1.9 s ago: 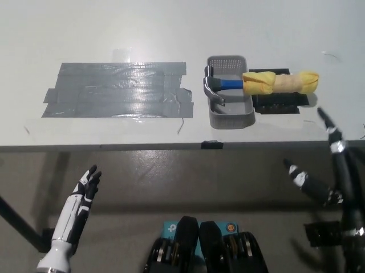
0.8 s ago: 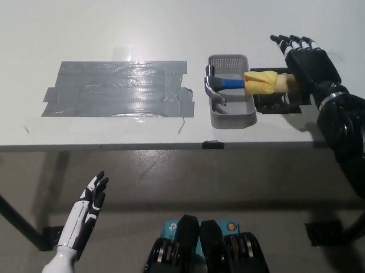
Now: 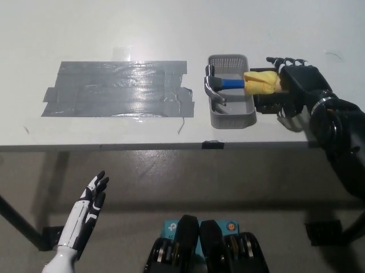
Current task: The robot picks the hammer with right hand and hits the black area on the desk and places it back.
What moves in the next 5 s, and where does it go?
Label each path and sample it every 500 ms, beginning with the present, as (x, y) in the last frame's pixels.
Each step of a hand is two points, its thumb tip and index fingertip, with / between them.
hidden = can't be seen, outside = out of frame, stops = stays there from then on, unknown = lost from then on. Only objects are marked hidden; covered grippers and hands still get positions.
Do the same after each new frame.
claw hammer with yellow-wrapped handle: (261, 84) (261, 84) (261, 84) (262, 83) (267, 80) (289, 68) (311, 46) (323, 70) (321, 64) (324, 64) (338, 66)
right robot hand: (269, 108)/(267, 59) (266, 108)/(265, 55) (261, 109)/(261, 55) (264, 105)/(265, 68) (272, 98)/(274, 56) (290, 90)/(298, 59) (307, 73)/(327, 45) (334, 96)/(343, 68) (342, 86)/(338, 55) (345, 86)/(338, 54) (359, 88)/(353, 57)

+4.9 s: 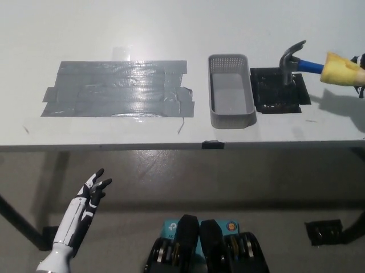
claw hammer with yellow-wrapped handle: (336, 69) (342, 52) (342, 50) (326, 93) (336, 71) (327, 76) (316, 81) (303, 73) (297, 59) (296, 66) (296, 66)
left robot hand: (104, 194)/(103, 169) (103, 192)/(101, 167) (103, 190)/(99, 165) (103, 188)/(99, 164) (103, 189)/(99, 164) (104, 190)/(99, 164) (104, 191)/(98, 164) (103, 191)/(97, 164) (102, 190)/(97, 164) (101, 184)/(98, 160) (102, 170)/(102, 149)
right robot hand: (358, 91)/(352, 60) (361, 77)/(359, 46) (360, 75)/(359, 46) (345, 114)/(342, 88) (351, 90)/(347, 62) (332, 99)/(339, 69) (311, 102)/(324, 71) (301, 77)/(323, 41) (308, 43)/(345, 1) outside outside

